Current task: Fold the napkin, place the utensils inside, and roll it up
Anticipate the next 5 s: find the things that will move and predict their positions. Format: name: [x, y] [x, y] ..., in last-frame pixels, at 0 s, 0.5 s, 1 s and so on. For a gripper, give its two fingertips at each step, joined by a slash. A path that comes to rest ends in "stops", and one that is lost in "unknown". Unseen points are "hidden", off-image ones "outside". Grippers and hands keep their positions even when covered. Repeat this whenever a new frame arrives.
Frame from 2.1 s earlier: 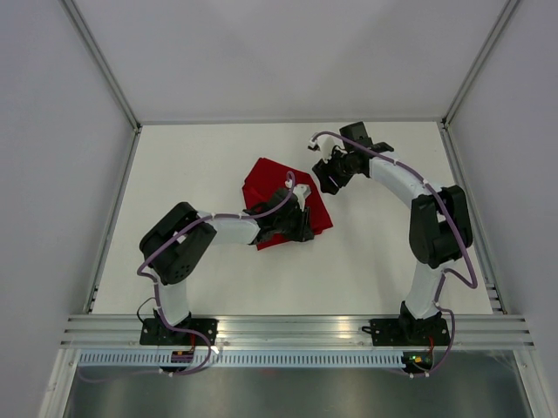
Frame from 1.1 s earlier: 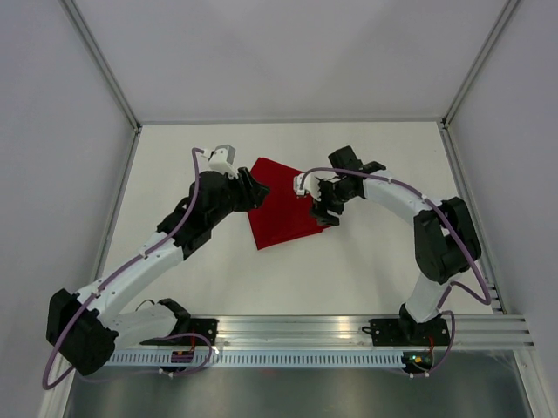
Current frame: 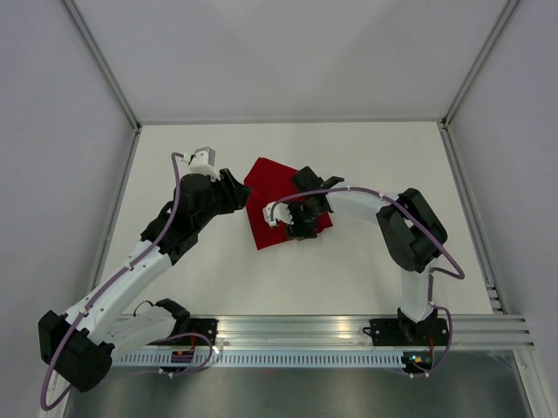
red cloth napkin: [285, 206] [286, 206] [287, 206] [289, 208] [292, 211] [296, 214] [298, 215] [300, 216] [303, 215] [305, 214] [308, 212]
robot's left gripper: [237, 190]/[249, 188] [237, 193]/[248, 192] [245, 190]/[250, 191] [277, 208]/[280, 211] [288, 225]/[297, 236] [290, 228]/[302, 246] [294, 229]/[305, 248] [302, 231]/[311, 246] [314, 239]/[315, 243] [319, 239]/[320, 241] [321, 238]/[322, 240]
robot's right gripper: [299, 239]/[294, 221] [300, 233]/[298, 226] [299, 233]/[298, 229] [300, 232]/[299, 230] [304, 238]/[303, 236] [307, 241]/[307, 239] [309, 242]/[309, 241] [312, 243]/[312, 242] [317, 241]/[317, 240] [321, 236]/[321, 228] [321, 215]/[324, 204]

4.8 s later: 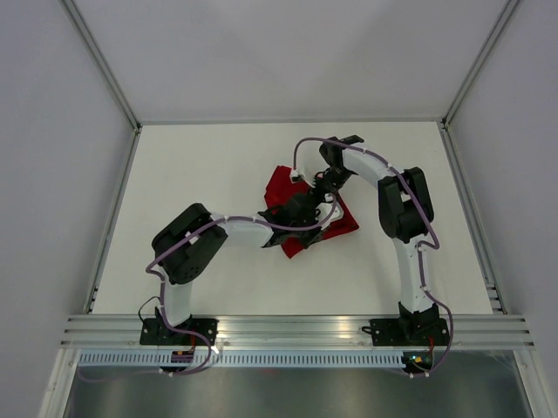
red cloth napkin: [308, 212] [310, 212] [309, 216] [304, 223] [302, 225] [302, 223] [302, 217] [306, 211] [309, 207] stops
robot's left gripper: [320, 238]/[321, 240] [320, 238]/[321, 240] [318, 244]/[318, 245] [314, 250]/[314, 250] [313, 252]/[313, 252] [311, 251]/[312, 251] [302, 237]/[308, 239] [276, 209]/[286, 211] [281, 208]/[295, 216] [303, 231]/[311, 246] [306, 224]/[313, 239]
robot's right gripper: [319, 224]/[320, 214] [332, 193]/[338, 184] [349, 215]/[355, 199] [331, 250]/[329, 227] [320, 255]/[316, 235] [317, 250]/[316, 247] [314, 244]/[313, 243] [315, 241]/[315, 240] stops

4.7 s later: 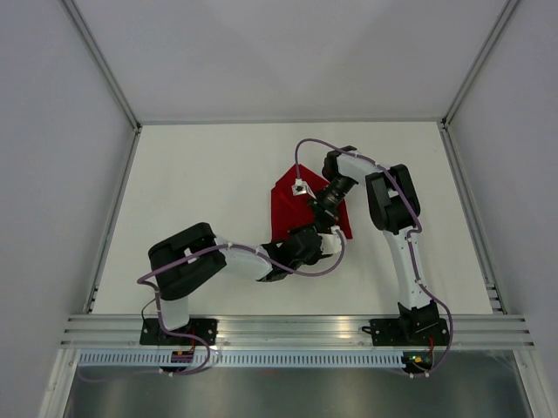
red cloth napkin: [309, 207] [312, 205] [313, 204] [315, 206] [318, 210] [315, 219] stops
robot's left gripper: [306, 228]/[314, 243] [313, 227]/[317, 237] [318, 232]/[319, 235] [323, 234]/[323, 236] [322, 240]/[322, 241] [320, 249]/[321, 249] [319, 253]/[320, 253] [316, 249]/[319, 249] [289, 216]/[296, 219] [269, 200]/[280, 206] [307, 237]/[315, 251]
robot's right gripper: [317, 237]/[317, 237] [319, 235]/[319, 235] [320, 234]/[320, 233] [324, 223]/[324, 218] [339, 201]/[342, 191] [331, 260]/[331, 239] [323, 254]/[323, 241] [323, 253]/[322, 247] stops

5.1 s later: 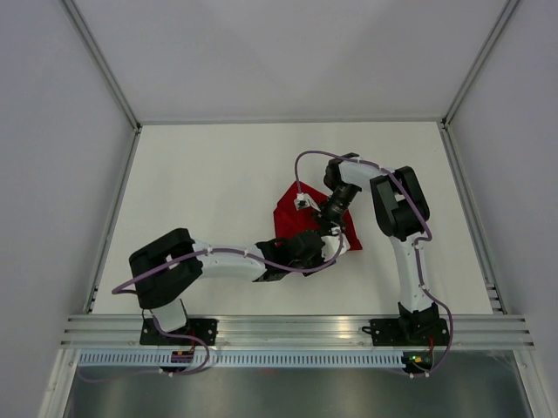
robot's left gripper: [313, 244]/[320, 259] [320, 241]/[326, 255] [324, 248]/[325, 249] [324, 246]/[325, 248] [324, 243]/[324, 244] [324, 250]/[325, 250] [323, 253]/[323, 253] [317, 248]/[321, 249] [295, 208]/[302, 211] [279, 203]/[289, 209] [312, 246]/[319, 259]
robot's right gripper: [326, 250]/[325, 248] [326, 250]/[325, 248] [326, 249]/[325, 247] [326, 218]/[327, 211] [347, 219]/[351, 205] [331, 254]/[332, 233] [325, 257]/[324, 243] [323, 253]/[323, 247] [325, 250]/[324, 246] [328, 251]/[328, 250] [330, 253]/[329, 252]

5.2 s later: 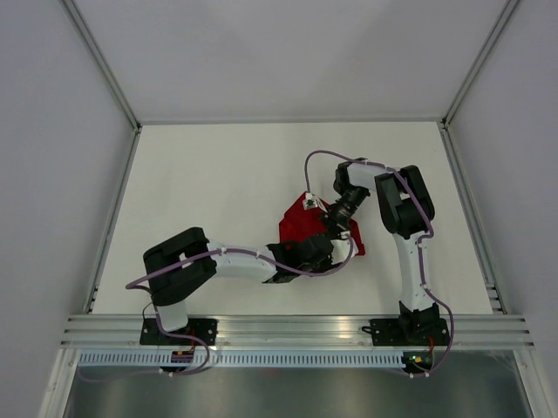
robot's left gripper: [319, 247]/[325, 260] [326, 248]/[328, 252] [329, 249]/[329, 249] [332, 249]/[332, 249] [329, 246]/[329, 246] [329, 255]/[329, 255] [324, 252]/[326, 253] [309, 218]/[315, 222] [281, 210]/[290, 216] [313, 244]/[320, 256] [322, 247]/[327, 261]
robot's right gripper: [330, 253]/[330, 252] [330, 252]/[330, 251] [332, 249]/[331, 245] [341, 207]/[343, 198] [354, 230]/[360, 215] [333, 265]/[334, 244] [328, 255]/[328, 250] [328, 253]/[328, 250] [328, 252]/[328, 250] [329, 258]/[329, 257] [329, 257]/[330, 257]

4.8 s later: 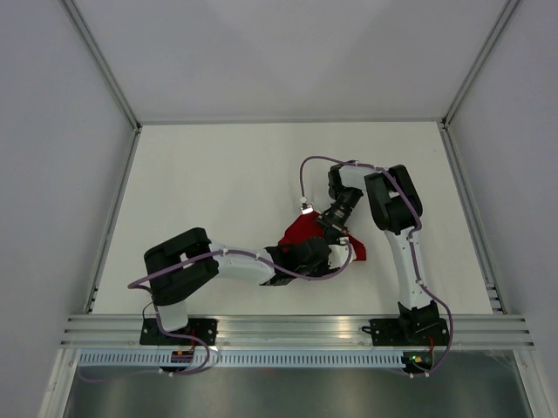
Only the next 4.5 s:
robot's left gripper: [319, 250]/[324, 264] [327, 251]/[330, 258] [331, 252]/[331, 254] [334, 252]/[335, 253] [333, 250]/[333, 251] [330, 255]/[330, 255] [328, 256]/[329, 257] [311, 226]/[317, 230] [291, 216]/[299, 222] [319, 244]/[325, 257]
robot's right gripper: [329, 257]/[330, 257] [330, 256]/[330, 256] [332, 251]/[333, 249] [338, 217]/[342, 210] [351, 227]/[358, 213] [340, 263]/[343, 241] [335, 257]/[336, 253] stops

